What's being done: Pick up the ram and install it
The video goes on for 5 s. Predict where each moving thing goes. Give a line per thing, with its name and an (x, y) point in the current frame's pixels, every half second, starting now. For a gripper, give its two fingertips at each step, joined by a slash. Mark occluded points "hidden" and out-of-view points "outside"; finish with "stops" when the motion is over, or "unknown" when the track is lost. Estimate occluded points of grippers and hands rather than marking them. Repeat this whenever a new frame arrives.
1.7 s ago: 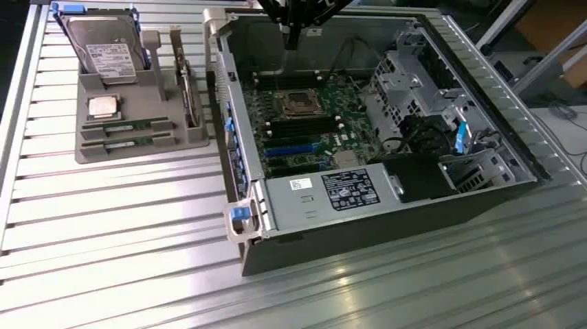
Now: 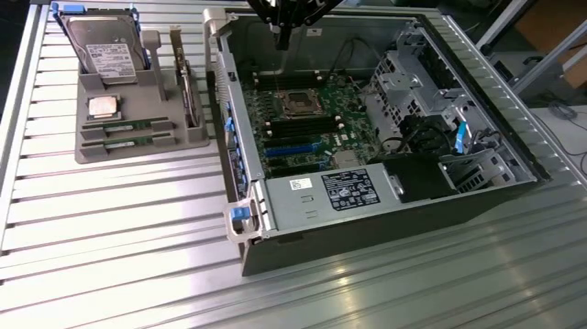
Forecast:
gripper: (263, 102)/(262, 102) (261, 102)/(261, 102) (258, 102)/(258, 102) (256, 102)/(256, 102) (254, 102)/(254, 102) (253, 101)/(252, 101) (250, 101)/(250, 101) (245, 101)/(245, 101) (241, 101)/(241, 101) (238, 101)/(238, 101) (235, 101)/(235, 101)

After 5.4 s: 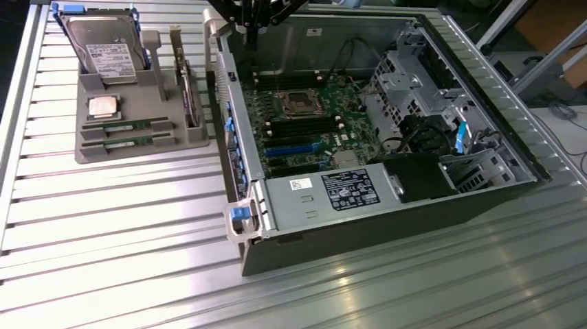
gripper: (233, 101)/(233, 101) (230, 101)/(230, 101) (224, 100)/(223, 100) (218, 100)/(218, 100) (213, 100)/(212, 100) (209, 100)/(209, 100) (206, 100)/(206, 100) (204, 100)/(204, 100) (201, 99)/(200, 99) (198, 99)/(198, 99) (196, 99)/(196, 99)

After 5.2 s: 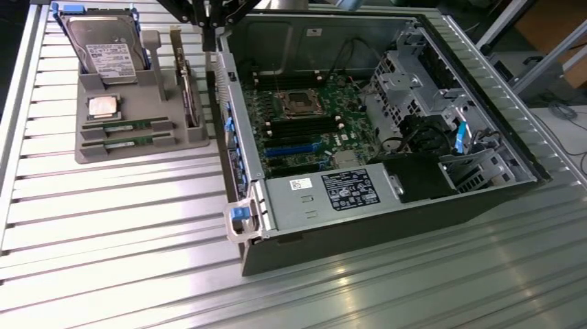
gripper: (195, 99)/(195, 99) (193, 99)/(193, 99) (191, 99)/(191, 99) (189, 99)/(189, 99) (188, 99)/(188, 99) (187, 99)/(187, 99) (186, 99)/(185, 99) stops

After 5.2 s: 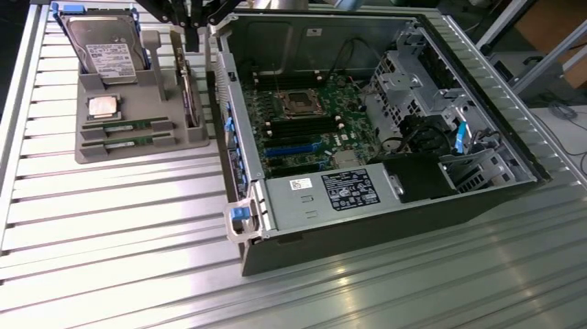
gripper: (181, 99)/(181, 99) (180, 99)/(180, 99) (179, 99)/(179, 99) (176, 99)/(176, 99) (173, 99)/(173, 99) (170, 98)/(170, 98) (166, 98)/(166, 98) (161, 98)/(161, 98) (157, 98)/(157, 98) (152, 98)/(152, 98) (150, 98)/(149, 98)

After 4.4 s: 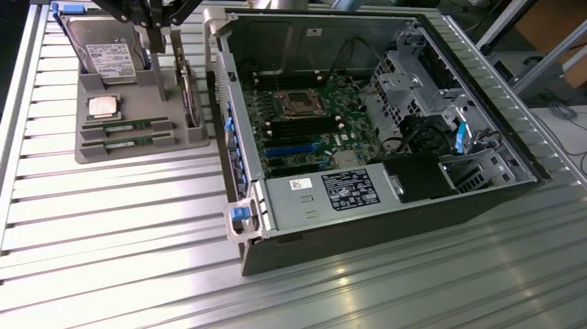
gripper: (153, 98)/(153, 98) (150, 98)/(150, 98) (145, 98)/(145, 98) (140, 97)/(140, 97) (133, 97)/(133, 97) (128, 97)/(128, 97) stops

